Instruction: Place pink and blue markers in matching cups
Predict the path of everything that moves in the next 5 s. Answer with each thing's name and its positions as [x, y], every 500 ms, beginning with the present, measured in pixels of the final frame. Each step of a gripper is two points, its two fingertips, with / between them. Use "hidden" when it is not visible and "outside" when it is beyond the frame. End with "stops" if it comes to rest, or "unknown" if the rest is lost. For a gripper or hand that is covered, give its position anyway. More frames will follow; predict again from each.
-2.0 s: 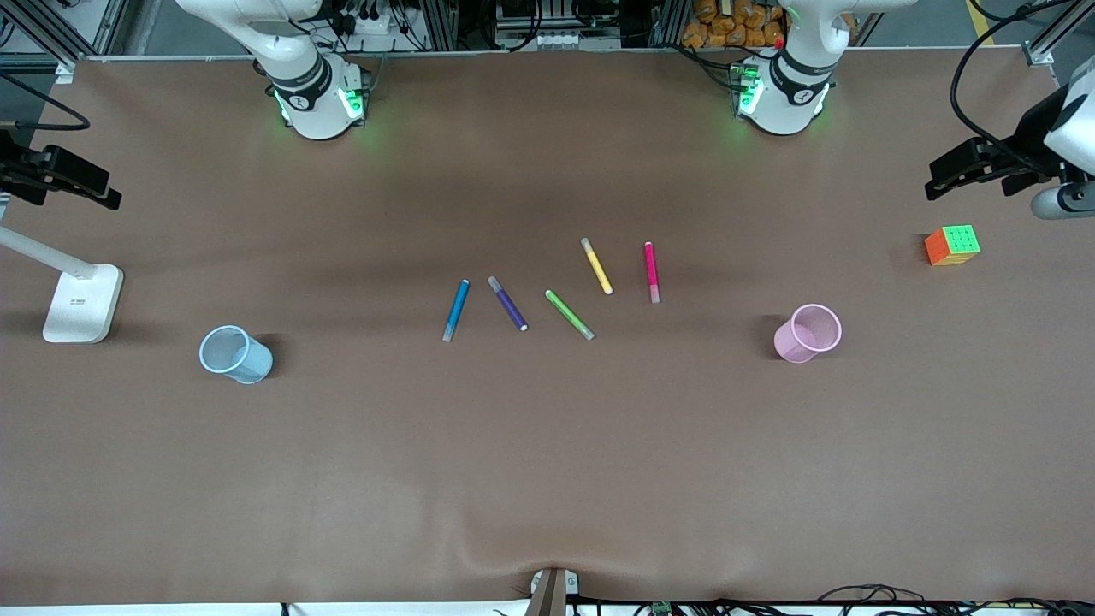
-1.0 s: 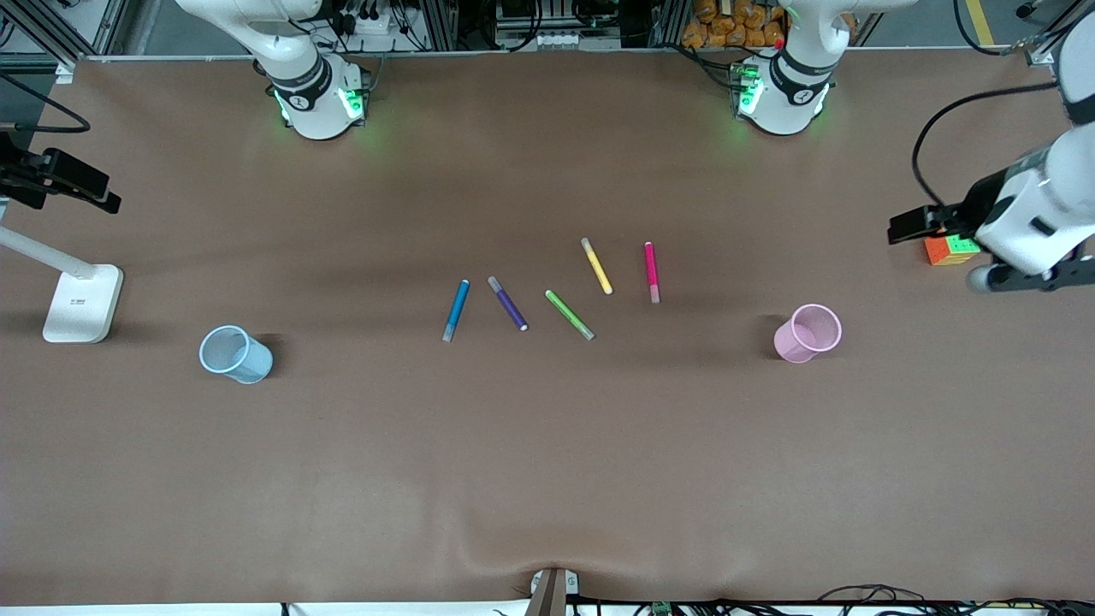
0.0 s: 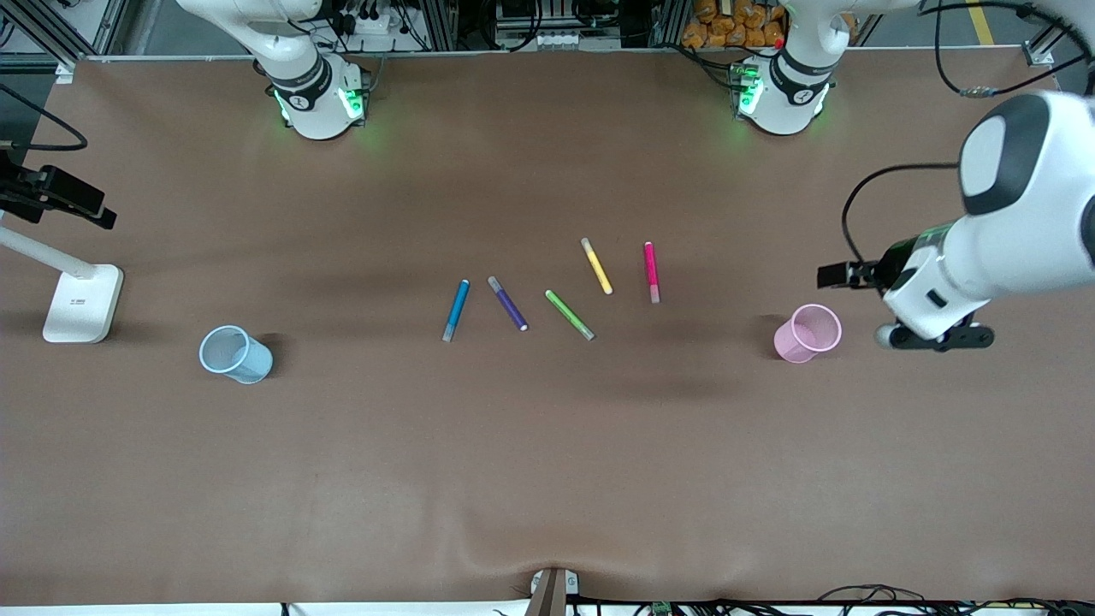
pink marker: [652, 272] [652, 272] [652, 272] [652, 272] [652, 272] [652, 272] [652, 272] [651, 273] [697, 285] [773, 296] [822, 307]
robot's left gripper: [824, 284]/[882, 282] [773, 305]/[827, 300] [707, 312]/[757, 304] [664, 302]/[710, 293] [641, 294]/[683, 285] [641, 297]/[675, 289] [644, 294]/[665, 289] [649, 293]/[657, 292] [699, 312]/[708, 310] [788, 329]/[798, 325] [850, 341]/[860, 336]
robot's right gripper: [44, 217]/[112, 222] [56, 242]/[122, 247] [145, 254]/[210, 252] [235, 285]/[291, 282] [340, 277]/[397, 277] [392, 284]/[444, 288] [407, 294]/[455, 299] [414, 302]/[461, 307] [417, 301]/[464, 305] [425, 307]/[471, 310] [418, 316]/[462, 321]

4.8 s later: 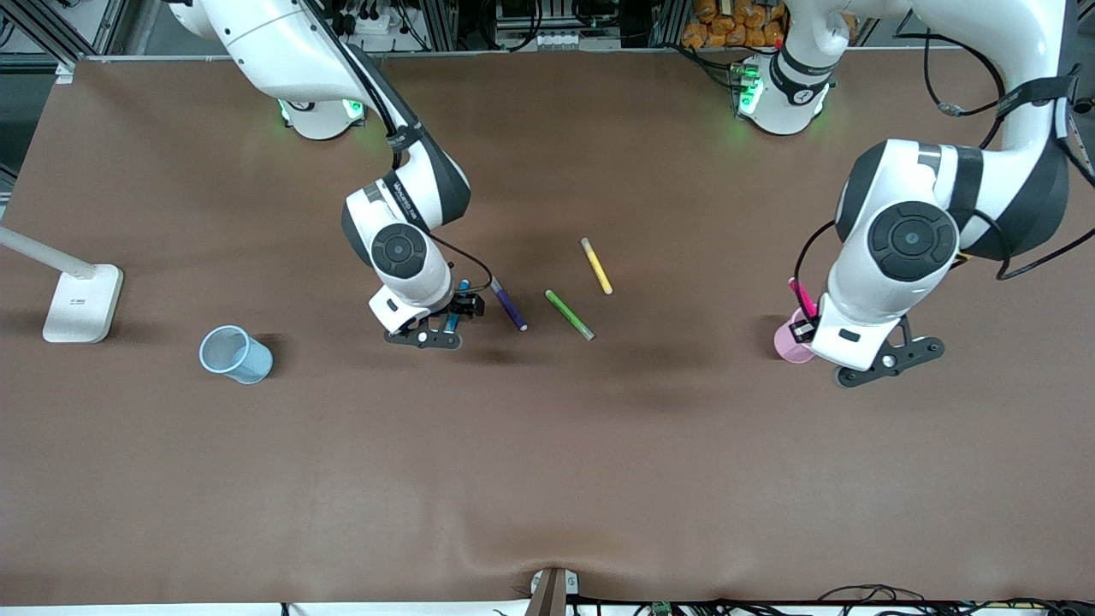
pink marker: [806, 305] [844, 310] [867, 309] [884, 306] [886, 306] hidden hidden hidden hidden hidden [818, 335]
blue marker: [457, 310] [457, 310] [457, 310] [457, 310] [457, 310] [456, 310] [447, 312] [406, 328] [365, 345] [291, 367] [238, 383]
robot's left gripper: [824, 336]/[835, 332] [870, 344]/[881, 339] [898, 342]/[910, 337] [905, 336]/[916, 331] [910, 333]/[921, 327] [880, 335]/[889, 327] [865, 346]/[870, 338] [858, 343]/[862, 334] [849, 339]/[853, 330] [838, 360]/[860, 324] [859, 362]/[907, 323]
robot's right gripper: [423, 310]/[468, 314] [417, 315]/[460, 320] [421, 318]/[464, 323] [425, 318]/[468, 323] [429, 320]/[467, 324] [432, 324]/[467, 327] [443, 329]/[450, 330] [417, 349]/[426, 349] [368, 368]/[377, 365] [284, 390]/[296, 386] [225, 413]/[237, 408]

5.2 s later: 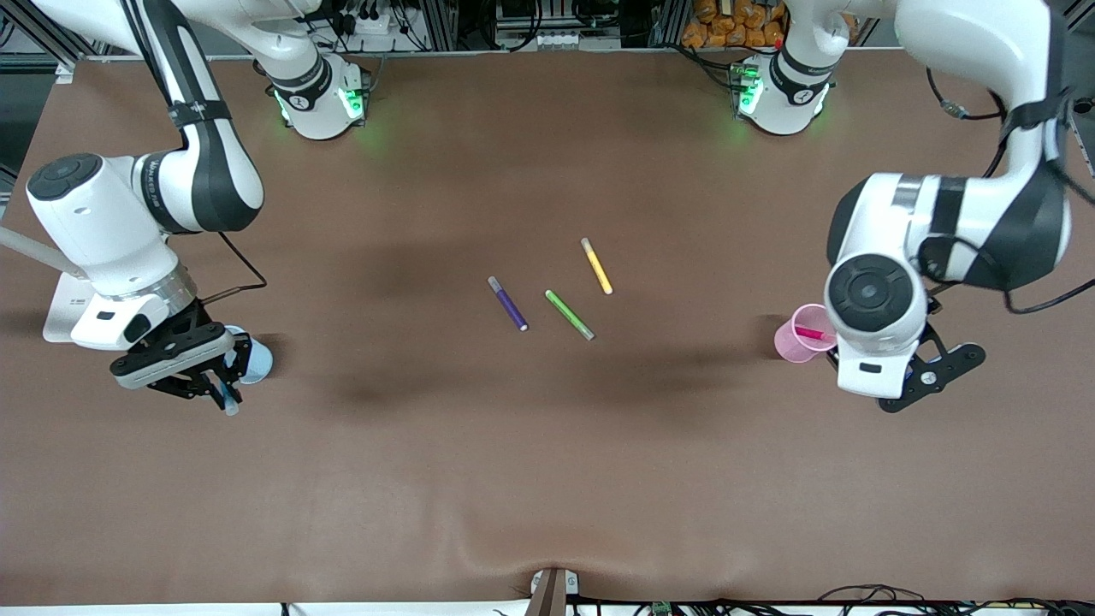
blue marker: [226, 387] [208, 375] [214, 355] [216, 349] [212, 357] [218, 350] stops
robot's left gripper: [861, 356]/[915, 321] [929, 334]/[996, 309] [947, 300]/[1018, 287] [960, 238]/[1036, 227] [958, 203]/[1032, 191] [955, 208]/[1028, 196] [957, 208]/[1027, 196] [959, 207]/[1028, 194] [954, 204]/[1024, 192] stops
robot's right gripper: [224, 406]/[235, 401] [210, 392]/[220, 387] [234, 362]/[243, 356] [227, 365]/[235, 358] [221, 368]/[227, 360] [234, 361]/[239, 352] [239, 356]/[243, 347] [239, 356]/[243, 347] [230, 353]/[234, 344] stops

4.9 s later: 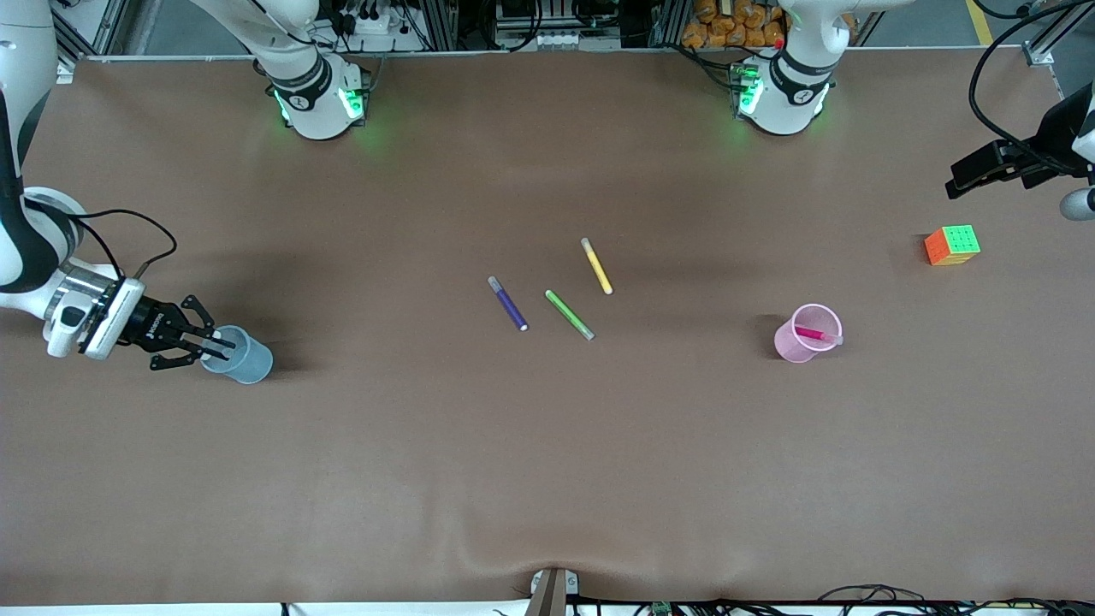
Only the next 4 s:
robot's left gripper: [954, 196]/[1024, 184] [943, 195]/[1013, 185] [942, 195]/[1013, 185] [945, 194]/[1015, 183] [948, 188]/[1019, 177] [942, 187]/[1012, 177] [937, 182]/[1008, 175] [913, 176]/[984, 172] [914, 193]/[985, 188]
robot's right gripper: [230, 356]/[234, 348] [219, 369]/[237, 334] [196, 383]/[223, 337] [151, 366]/[189, 322] [121, 337]/[169, 302] [112, 291]/[166, 272] [84, 247]/[144, 244] [63, 224]/[125, 227] [35, 212]/[103, 217]

